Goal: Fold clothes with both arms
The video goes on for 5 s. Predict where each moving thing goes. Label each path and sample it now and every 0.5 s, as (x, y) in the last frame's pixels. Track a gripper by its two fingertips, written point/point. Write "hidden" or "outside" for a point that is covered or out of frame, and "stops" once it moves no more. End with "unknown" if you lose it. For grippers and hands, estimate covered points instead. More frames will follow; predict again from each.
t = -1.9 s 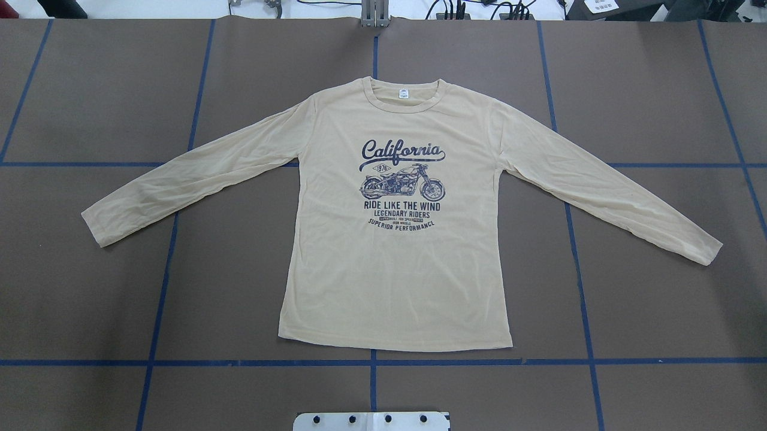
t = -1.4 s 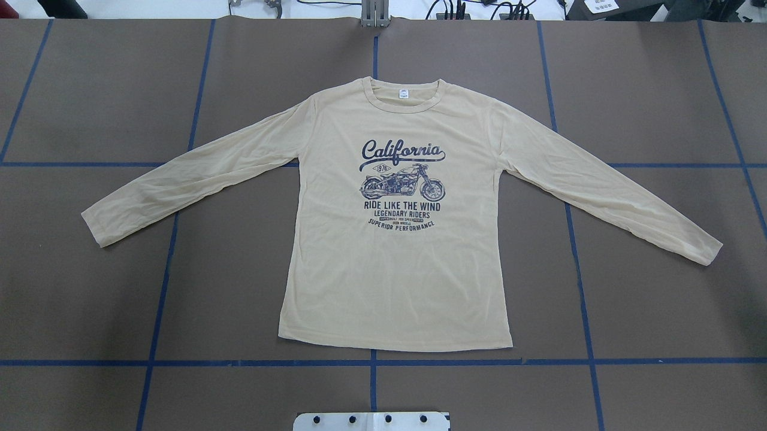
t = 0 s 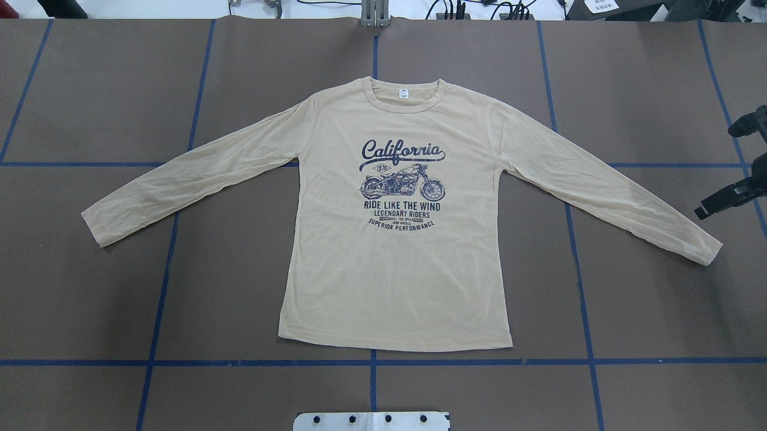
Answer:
robot's right gripper: (699, 214)/(735, 201) (707, 227)/(743, 211) (695, 234)/(728, 218) (688, 240)/(721, 226) (697, 249)/(730, 236) (694, 255)/(725, 242) (692, 256)/(722, 244) (694, 256)/(716, 247) (697, 249)/(702, 247) (692, 238)/(694, 237) (624, 183)/(625, 183)

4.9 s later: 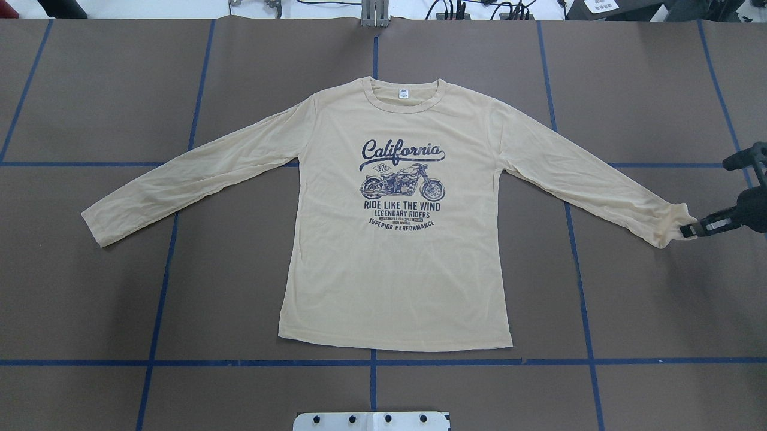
cream long-sleeve printed shirt: (398, 208) (386, 206) (379, 206) (375, 207) stops
robot's right gripper: (643, 199)/(644, 199) (560, 129)/(561, 129) (470, 69)/(472, 69) (398, 63)/(400, 64) (373, 67)/(375, 67) (358, 110)/(360, 110) (345, 123)/(347, 123) (321, 104)/(342, 104) (316, 113)/(359, 113) (330, 124)/(371, 122) (332, 137)/(367, 134)

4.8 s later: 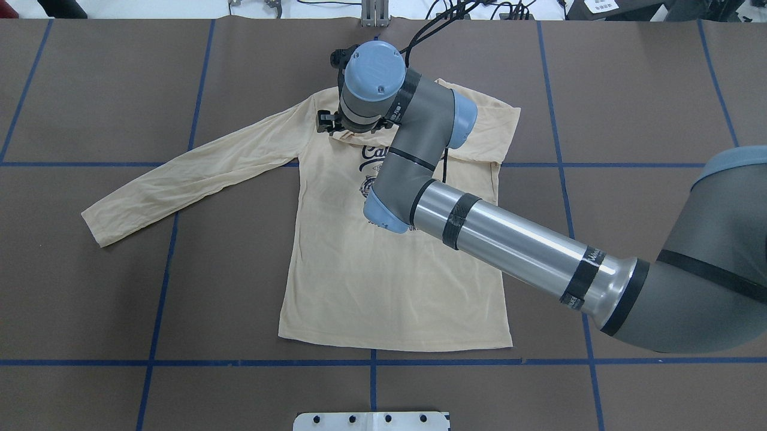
robot's left gripper: outside outside outside outside outside outside outside outside (19, 153)/(65, 144) (43, 211)/(87, 200) (56, 234)/(99, 224)
robot's right gripper: (332, 131)/(370, 129) (330, 136)/(364, 134) (340, 132)/(344, 131) (325, 120)/(327, 120) (304, 105)/(327, 103) (295, 103)/(338, 101) (327, 110)/(371, 108) (430, 125)/(474, 115) (546, 114)/(594, 97) (628, 122)/(677, 111) (654, 144)/(705, 134)

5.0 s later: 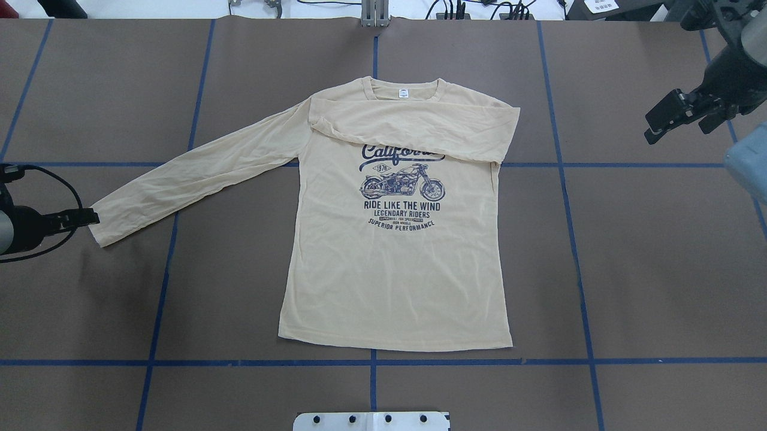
cream long-sleeve printed shirt: (374, 210) (374, 210) (374, 210) (374, 210) (376, 210) (378, 210) (386, 210) (393, 212) stops
robot's left gripper: (57, 234)/(100, 224) (81, 241)/(121, 233) (95, 241)/(120, 236) (107, 235)/(112, 235) (113, 230)/(113, 230) (139, 202)/(140, 201) (240, 139)/(241, 138) (388, 95)/(389, 95) (415, 112)/(415, 112) (427, 139)/(428, 139) (447, 170)/(448, 170)
robot's right gripper: (654, 145)/(705, 135) (658, 147)/(710, 137) (657, 147)/(709, 136) (658, 147)/(709, 136) (658, 148)/(709, 137) (662, 151)/(714, 140) (697, 171)/(750, 162) (720, 183)/outside stops

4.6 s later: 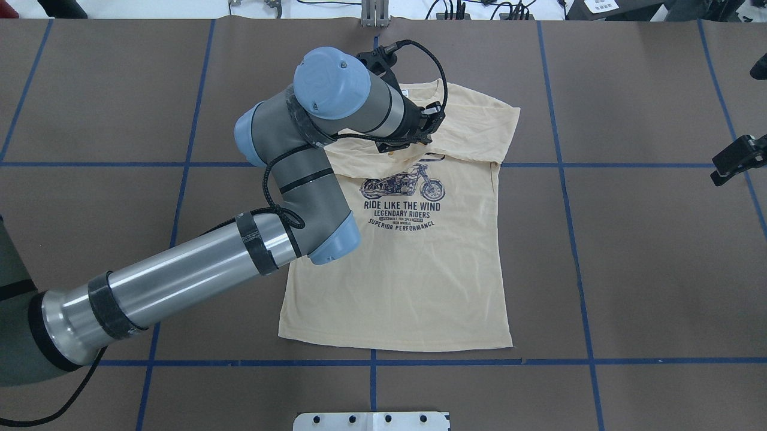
robot's left gripper: (431, 147)/(431, 147) (457, 169)/(459, 168) (442, 151)/(484, 145) (428, 153)/(470, 147) (414, 161)/(448, 157) (412, 174)/(438, 171) (406, 184)/(430, 177) (409, 184)/(432, 176) (407, 185)/(430, 177) (412, 184)/(434, 176) (424, 181)/(431, 179)
robot's right gripper: (717, 181)/outside (717, 182)/outside (712, 177)/(765, 169) (707, 173)/(760, 165) stops

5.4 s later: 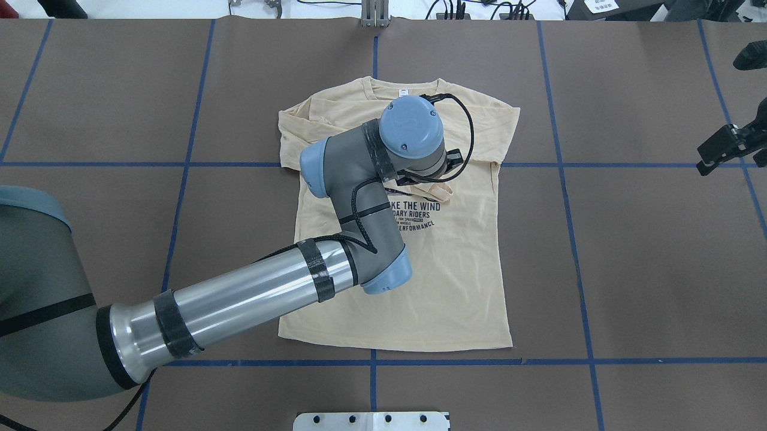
robot's left gripper: (432, 178)/(432, 178) (436, 175)/(437, 175) (418, 182)/(443, 173) (406, 185)/(446, 172) (412, 185)/(437, 177) (415, 184)/(432, 179) (431, 178)/(432, 178) (447, 166)/(448, 165) (452, 153)/(472, 143) (435, 150)/(475, 130) (382, 169)/(425, 152)
robot's right gripper: (703, 171)/(755, 163) (703, 171)/(755, 163) (702, 171)/(755, 163) (703, 171)/(755, 163) (703, 171)/(755, 163) (702, 171)/(755, 163) (702, 171)/(754, 163) (702, 170)/(754, 162) (701, 169)/(754, 161) (690, 161)/(741, 153) (636, 168)/(684, 168)

